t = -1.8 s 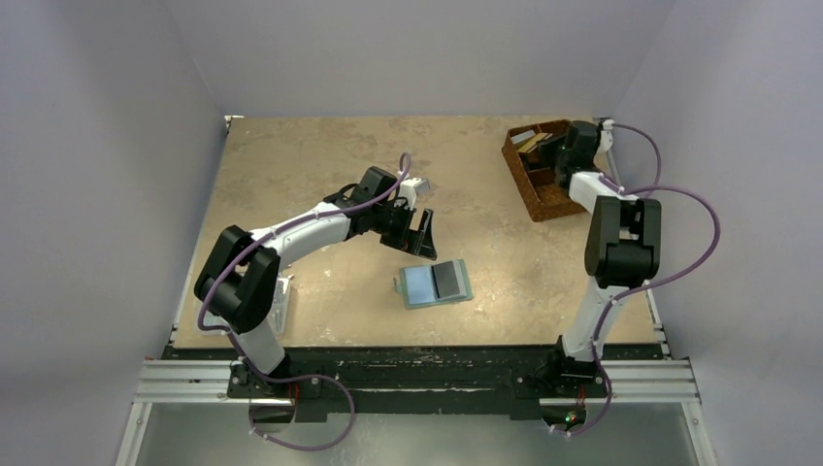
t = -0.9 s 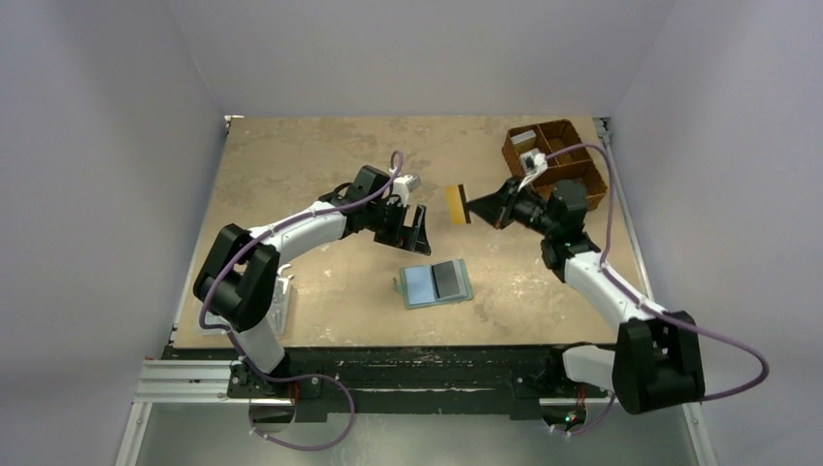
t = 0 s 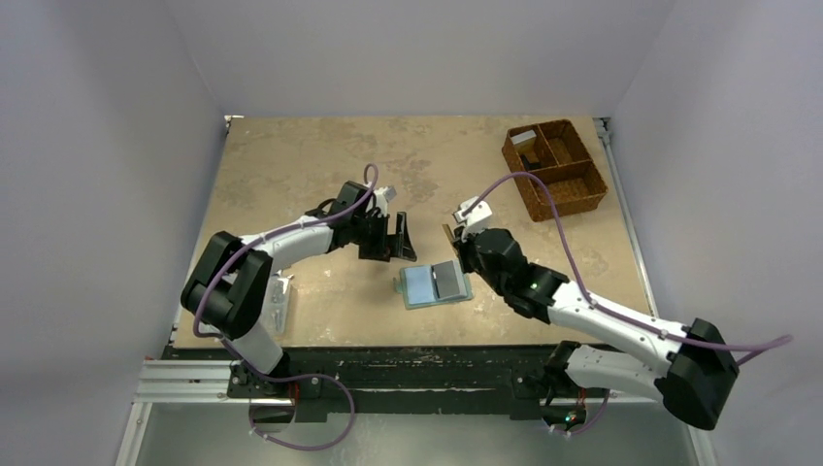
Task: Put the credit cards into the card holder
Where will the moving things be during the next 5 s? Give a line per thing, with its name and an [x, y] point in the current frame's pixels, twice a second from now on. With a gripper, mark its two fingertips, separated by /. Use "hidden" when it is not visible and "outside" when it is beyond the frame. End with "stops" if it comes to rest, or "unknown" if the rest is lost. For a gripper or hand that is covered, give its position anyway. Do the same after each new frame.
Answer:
gold credit card with black stripe: [450, 238] [442, 264] [438, 279] [440, 276] [438, 277] [436, 279] [435, 281] [431, 283] [430, 283] [425, 285] [417, 286]
robot's left gripper: [389, 258]/[415, 257] [401, 274]/[415, 270] [412, 276]/[421, 273] [414, 281]/[421, 279] [414, 283]/[419, 281] [414, 283]/[418, 282] [414, 283]/[418, 282] [414, 284]/[419, 282] [402, 278]/[410, 277] [401, 287]/[404, 286] [398, 286]/[410, 284]
robot's right gripper: [456, 240]/[456, 240] [435, 267]/[435, 267] [443, 276]/[444, 276] [447, 273]/[448, 273] [444, 273]/[444, 273] [442, 276]/[442, 276] [442, 279]/[442, 280] [439, 279]/[439, 280] [433, 278]/[441, 278] [423, 289]/[429, 288] [423, 283]/[436, 281]

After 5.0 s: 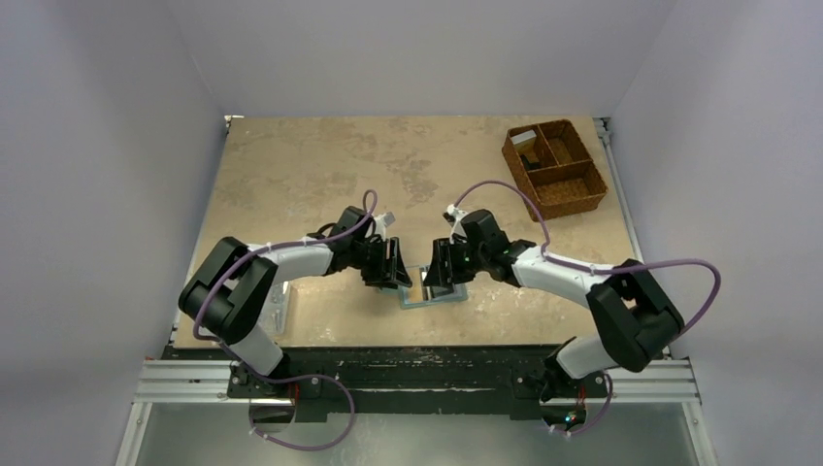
green folding card holder: [431, 284] [430, 284] [428, 282] [437, 285] [438, 282] [441, 283] [444, 286] [442, 284] [438, 273] hidden [405, 300]
robot's left gripper: [396, 285]/[410, 283] [371, 283]/[397, 284] [390, 277]/[391, 277] [454, 275]/[455, 275] [444, 270]/[461, 271] [429, 270]/[432, 270] [440, 290]/[441, 290] [436, 290]/[437, 289] [405, 263]/[410, 262] [339, 245]/[345, 241] [355, 245]/[360, 242]
robot's right gripper: [425, 282]/[439, 279] [449, 270]/[471, 270] [445, 279]/[462, 280] [466, 264]/[484, 272] [465, 266]/[483, 275] [455, 264]/[471, 275] [443, 271]/[458, 282] [439, 275]/[451, 283] [443, 255]/[445, 255] [404, 275]/[414, 267] [383, 292]/[407, 276]

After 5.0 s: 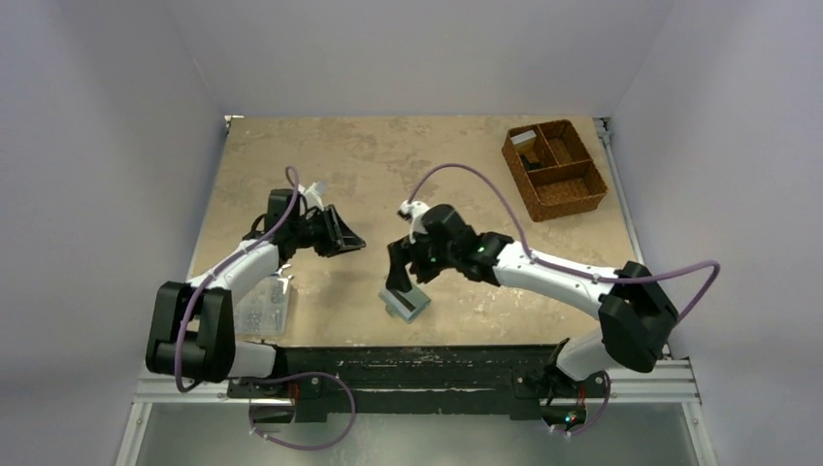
robot's left gripper: [360, 246]/[365, 243] [404, 257]/[405, 256] [396, 283]/[397, 283] stops
robot's right gripper: [387, 286]/[409, 272] [405, 293]/[408, 291] [405, 299]/[407, 298] [394, 307]/[404, 300] [385, 302]/[390, 298] [386, 306]/[389, 304] [387, 305]/[387, 305] [391, 295]/[391, 295] [399, 290]/[399, 290] [405, 285]/[405, 285] [403, 281]/[403, 281]

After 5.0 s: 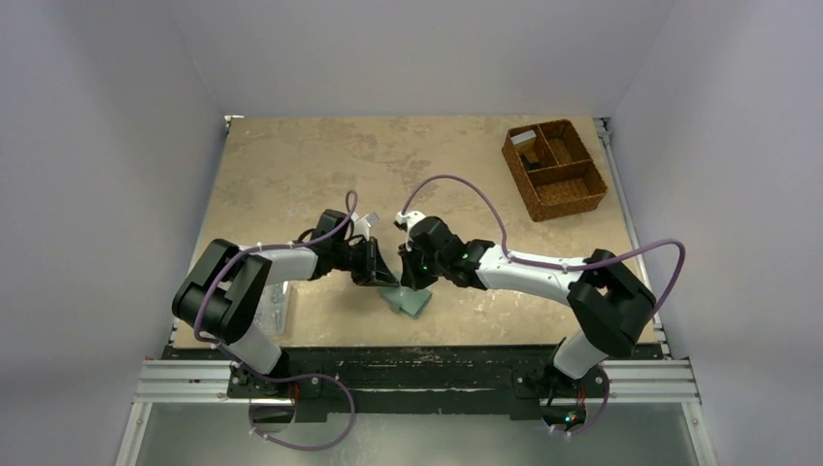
robot's right gripper: [404, 280]/[404, 280] [408, 288]/[411, 287] [404, 293]/[404, 293] [405, 294]/[408, 293] [389, 304]/[397, 296] [390, 310]/[396, 304] [390, 307]/[394, 302] [391, 303]/[391, 303] [396, 294]/[396, 294] [400, 289]/[400, 289] [398, 287]/[398, 287]

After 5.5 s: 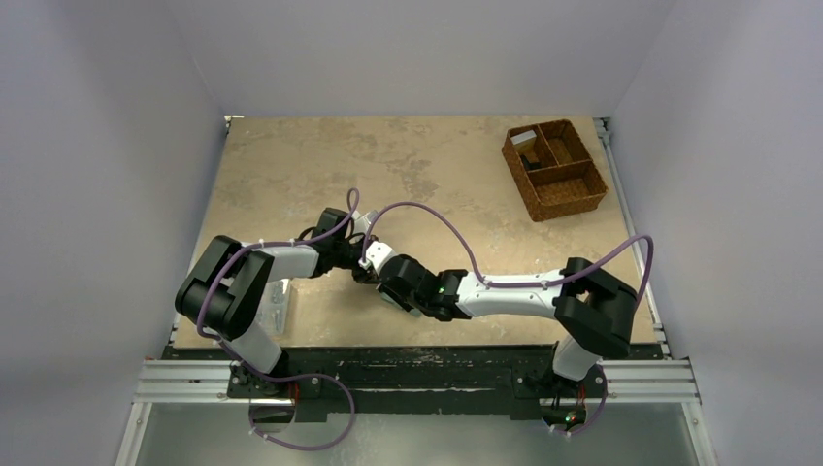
green folding card holder: [405, 295] [405, 295] [405, 295] [405, 295] [405, 294] [406, 293] [405, 291] [404, 270] [405, 247] stops
robot's left gripper: [396, 283]/[396, 283] [396, 283]/[396, 283] [396, 283]/[396, 283] [396, 283]/[396, 283] [390, 274]/[396, 272] [381, 261]/[392, 256] [388, 284]/[393, 283] [399, 301]/[404, 298] [389, 254]/[398, 249] [405, 223]/[406, 222] [410, 234]/[411, 234]
robot's right gripper: [399, 287]/[400, 286] [400, 286]/[400, 286] [404, 286]/[404, 286] [407, 287]/[407, 287] [404, 287]/[404, 287] [407, 273]/[423, 266] [422, 314]/[435, 313] [405, 240]/[419, 240] [428, 236]/[451, 232] [412, 237]/[416, 236] [414, 249]/[419, 249]

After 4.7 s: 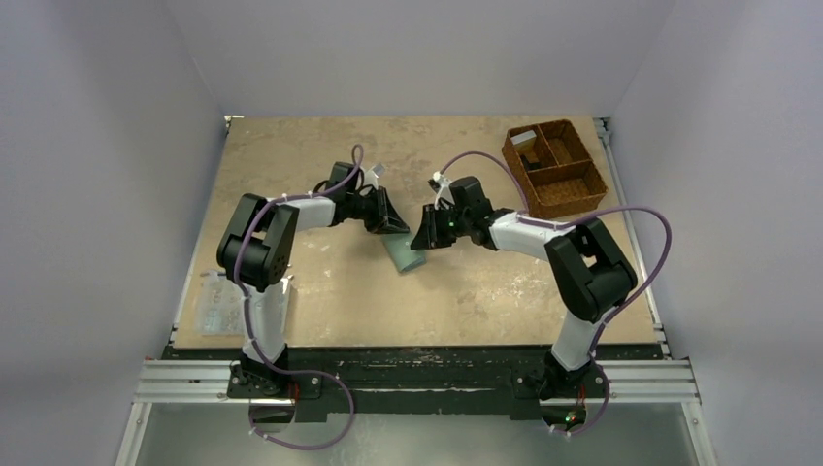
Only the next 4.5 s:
robot's right gripper: [412, 246]/[415, 246] [418, 244]/[427, 242] [414, 231]/[423, 227] [420, 238]/[425, 235] [421, 237]/[425, 235] [419, 238]/[427, 234] [421, 236]/[429, 232] [426, 232]/[426, 232] [424, 236]/[424, 236] [424, 238]/[431, 236]

